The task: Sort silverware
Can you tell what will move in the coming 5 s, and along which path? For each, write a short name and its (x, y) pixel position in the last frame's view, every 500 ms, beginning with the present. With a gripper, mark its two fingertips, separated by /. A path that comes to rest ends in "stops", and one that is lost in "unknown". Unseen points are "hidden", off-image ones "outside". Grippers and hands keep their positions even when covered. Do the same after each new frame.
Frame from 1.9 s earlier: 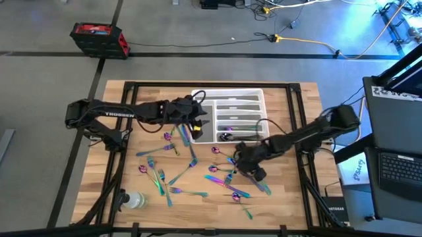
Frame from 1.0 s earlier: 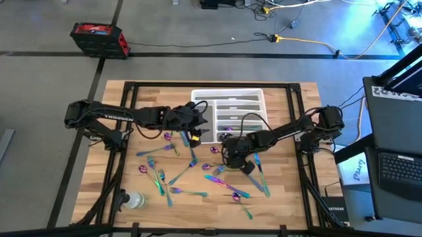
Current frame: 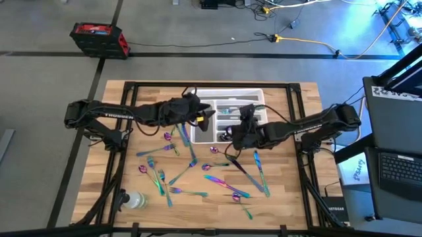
iridescent fork: (241, 109) (244, 111) (243, 111) (243, 111) (242, 111) (239, 109) (237, 106) (236, 108) (237, 115) (239, 120) (240, 124)
robot's left gripper: (210, 105)/(214, 110) (209, 102)/(213, 104) (217, 112)/(221, 112) (222, 111)/(225, 110) (223, 109)/(224, 109) (224, 106)/(224, 106) (221, 102)/(221, 102) (221, 108)/(221, 108) (219, 114)/(219, 114) (228, 118)/(228, 118) (228, 122)/(228, 122)
robot's right gripper: (240, 110)/(240, 110) (243, 110)/(243, 110) (241, 110)/(241, 110) (239, 111)/(239, 111) (239, 111)/(239, 111) (240, 110)/(240, 110) (254, 110)/(260, 103) (272, 102)/(280, 96) (278, 101)/(286, 97) (274, 101)/(282, 97) (273, 101)/(281, 96)

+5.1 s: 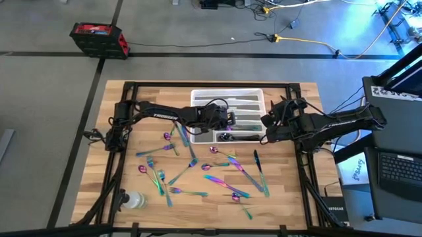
robot's left gripper: (228, 122)/(228, 122) (227, 121)/(227, 121) (228, 122)/(229, 121) (224, 124)/(227, 124) (221, 122)/(225, 122) (219, 118)/(222, 120) (210, 126)/(214, 129) (203, 169)/(205, 173) (193, 166)/(195, 170) (197, 165)/(198, 169) (198, 158)/(199, 162)
robot's right gripper: (272, 100)/(280, 96) (271, 100)/(279, 96) (271, 101)/(279, 96) (271, 101)/(279, 96) (270, 100)/(278, 96) (270, 100)/(278, 96) (239, 126)/(242, 118) (213, 160)/(211, 152) (211, 168)/(209, 160) (210, 167)/(209, 164) (209, 159)/(209, 159)

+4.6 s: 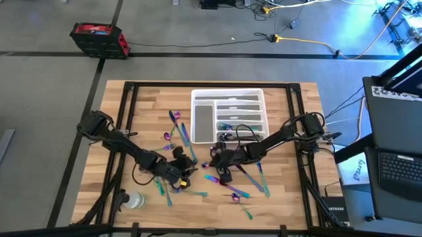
small iridescent spoon: (215, 165) (215, 164) (215, 164) (215, 162) (215, 158) (215, 157) (216, 152) (228, 132) (236, 111) (241, 97) (237, 98)
robot's left gripper: (197, 163)/(198, 168) (198, 156)/(199, 161) (203, 156)/(203, 161) (201, 157)/(200, 161) (204, 154)/(204, 158) (206, 152)/(206, 153) (208, 150)/(208, 151) (219, 130)/(219, 130) (226, 101)/(226, 101) stops
robot's right gripper: (209, 164)/(209, 163) (210, 160)/(210, 160) (211, 166)/(211, 166) (212, 165)/(212, 165) (210, 160)/(210, 160) (210, 160)/(210, 160) (212, 152)/(212, 151) (230, 114)/(233, 105) (246, 102)/(251, 93) (247, 105)/(251, 96) (248, 107)/(252, 98)

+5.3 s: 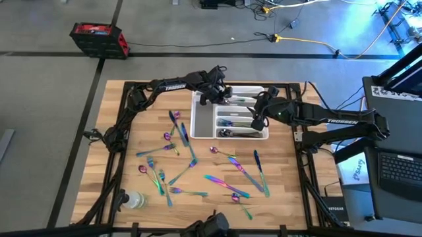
robot's left gripper: (225, 104)/(225, 104) (223, 104)/(223, 104) (223, 101)/(225, 101) (217, 90)/(222, 89) (192, 62)/(197, 64) (197, 140)/(200, 145) (187, 149)/(189, 154) (190, 145)/(190, 151) (192, 142)/(193, 148) (196, 134)/(198, 139) (196, 128)/(199, 132)
robot's right gripper: (248, 107)/(252, 98) (248, 107)/(252, 98) (248, 109)/(252, 100) (247, 108)/(252, 99) (245, 110)/(249, 101) (228, 128)/(230, 119) (222, 151)/(224, 142) (221, 155)/(223, 148) (219, 153)/(221, 149) (217, 145)/(217, 145) (226, 146)/(226, 144)

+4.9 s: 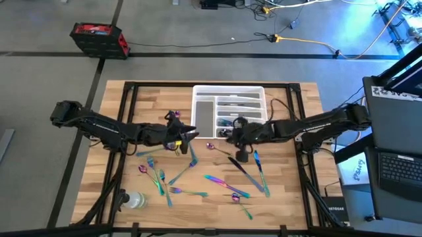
small iridescent spoon: (219, 149) (219, 149) (219, 149) (218, 151) (219, 151) (219, 151) (221, 150) (224, 137) (231, 109) (235, 98) (233, 102)
robot's left gripper: (196, 128)/(199, 132) (196, 131)/(198, 136) (195, 131)/(197, 136) (195, 129)/(197, 134) (195, 129)/(197, 134) (195, 129)/(197, 134) (192, 133)/(195, 136) stops
robot's right gripper: (225, 141)/(225, 140) (221, 155)/(223, 149) (218, 152)/(219, 148) (215, 151)/(215, 150) (217, 153)/(217, 151) (218, 153)/(218, 153) (220, 151)/(220, 151) (223, 141)/(223, 141) (226, 105)/(226, 105) (232, 101)/(232, 101) (230, 102)/(230, 101)

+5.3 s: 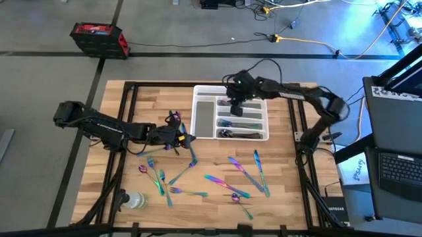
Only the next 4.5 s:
robot's left gripper: (192, 136)/(196, 137) (191, 138)/(195, 140) (192, 146)/(194, 149) (191, 153)/(192, 158) (190, 156)/(190, 161) (190, 157)/(190, 162) stops
robot's right gripper: (226, 103)/(227, 100) (231, 165)/(231, 162) (241, 201)/(242, 199) (234, 210)/(236, 207) (240, 210)/(242, 207) (239, 209)/(241, 207) (237, 206)/(240, 204) (238, 203)/(240, 201) (237, 204)/(240, 202) (238, 199)/(238, 199)

